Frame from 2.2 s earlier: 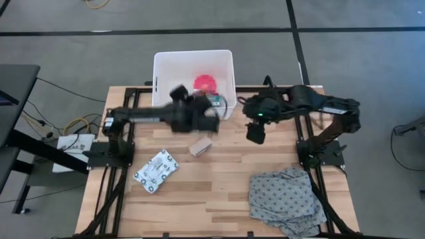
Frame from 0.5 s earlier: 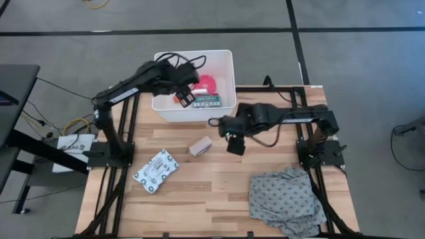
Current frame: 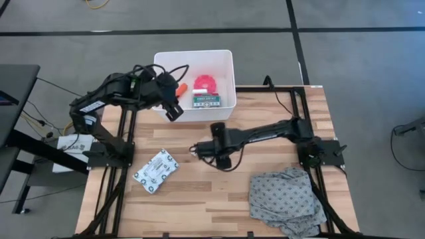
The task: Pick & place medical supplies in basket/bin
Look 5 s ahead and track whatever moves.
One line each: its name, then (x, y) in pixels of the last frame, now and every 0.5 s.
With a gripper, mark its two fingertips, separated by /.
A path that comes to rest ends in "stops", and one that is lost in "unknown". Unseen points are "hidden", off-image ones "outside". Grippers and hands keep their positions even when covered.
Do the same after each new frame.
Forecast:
beige bandage roll: (201, 146) hidden hidden hidden hidden hidden hidden hidden hidden hidden (214, 50)
robot's left gripper: (172, 87)/(178, 95) (175, 93)/(180, 102) (175, 97)/(180, 106) (175, 98)/(180, 107) (175, 98)/(181, 107) (175, 98)/(181, 107) (176, 99)/(181, 108) (176, 101)/(181, 110) (176, 101)/(181, 110) (177, 107)/(181, 117) (167, 112)/(171, 122)
robot's right gripper: (218, 151)/(217, 139) (206, 153)/(200, 143) (198, 140)/(197, 129) (195, 132)/(196, 121) (195, 145)/(196, 135) (199, 160)/(197, 150) (195, 143)/(195, 132) (195, 149)/(195, 139) (199, 151)/(199, 145) (207, 121)/(208, 115) (217, 65)/(221, 58)

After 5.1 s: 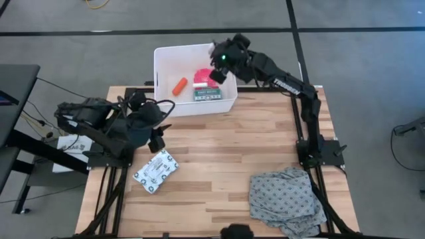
beige bandage roll: (214, 50) hidden hidden hidden hidden (224, 86) stops
white printed gauze packet: (156, 171) (156, 171) (156, 171) (156, 171) (156, 171) (158, 173) (163, 178) (170, 182) stops
small white gauze roll: (200, 85) (200, 85) (194, 87) (188, 88) stops
robot's left gripper: (166, 114)/(171, 124) (168, 116)/(172, 127) (168, 116)/(172, 126) (167, 127)/(171, 137) (152, 152)/(158, 158) (155, 159)/(162, 163) (165, 165)/(171, 169) (180, 166)/(185, 171) (186, 167)/(190, 174) (150, 170)/(155, 177) (145, 188)/(150, 194)
robot's right gripper: (219, 58)/(224, 51) (218, 63)/(224, 54) (211, 76)/(214, 66) (208, 91)/(211, 79) (220, 117)/(223, 105) (213, 131)/(216, 119) (214, 130)/(217, 119) (212, 140)/(216, 129) (212, 156)/(215, 144) (222, 172)/(223, 160) (207, 196)/(208, 186)

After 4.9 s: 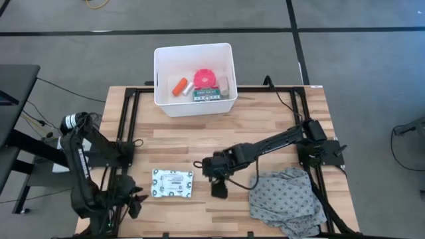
white printed gauze packet: (172, 183) (172, 183) (172, 183) (173, 183) (175, 185) (178, 188) (177, 188) (175, 189) (174, 193) (171, 200) (174, 168)
robot's left gripper: (143, 187)/(148, 194) (151, 183)/(156, 188) (153, 180)/(159, 184) (153, 180)/(159, 184) (160, 182)/(165, 187) (167, 189)/(171, 194) (167, 190)/(171, 196) (167, 191)/(171, 196) (165, 195)/(169, 201) (159, 193)/(162, 201) (160, 189)/(162, 199)
robot's right gripper: (213, 189)/(213, 178) (196, 186)/(199, 179) (198, 177)/(202, 172) (197, 175)/(201, 171) (185, 186)/(189, 183) (189, 189)/(196, 186) (187, 191)/(192, 187) (186, 189)/(191, 185) (189, 189)/(190, 188) (186, 192)/(186, 192) (186, 179)/(186, 179)

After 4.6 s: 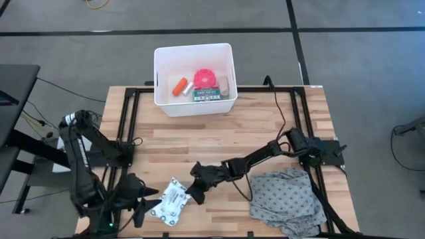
white printed gauze packet: (171, 202) (175, 160) (205, 79) (199, 77) (199, 88) stops
robot's left gripper: (159, 192)/(162, 200) (160, 189)/(162, 199) (164, 184)/(167, 194) (165, 183)/(168, 192) (165, 183)/(168, 193) (160, 164)/(165, 174) (142, 126)/(146, 138) (152, 142)/(154, 152) (162, 152)/(160, 163) (161, 135)/(160, 146) (162, 133)/(161, 143)
robot's right gripper: (185, 192)/(185, 192) (189, 167)/(189, 167) (231, 68)/(231, 68) (209, 79)/(209, 79) (196, 76)/(199, 73) (207, 83)/(210, 76) (263, 110)/(266, 102) (271, 161)/(269, 153) (283, 152)/(280, 144) (290, 147)/(288, 139) (293, 150)/(290, 142)

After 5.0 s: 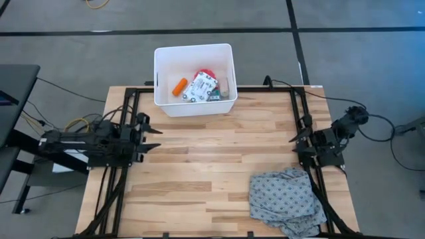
robot's left gripper: (162, 133)/(161, 143) (163, 134)/(161, 144) (163, 131)/(163, 141) (166, 134)/(165, 143) (164, 137)/(162, 146) (167, 133)/(167, 142) (167, 129)/(168, 137) stops
robot's right gripper: (293, 150)/(290, 142) (280, 151)/(278, 144) (276, 139)/(275, 132) (267, 140)/(267, 134) (266, 142)/(265, 136) stops

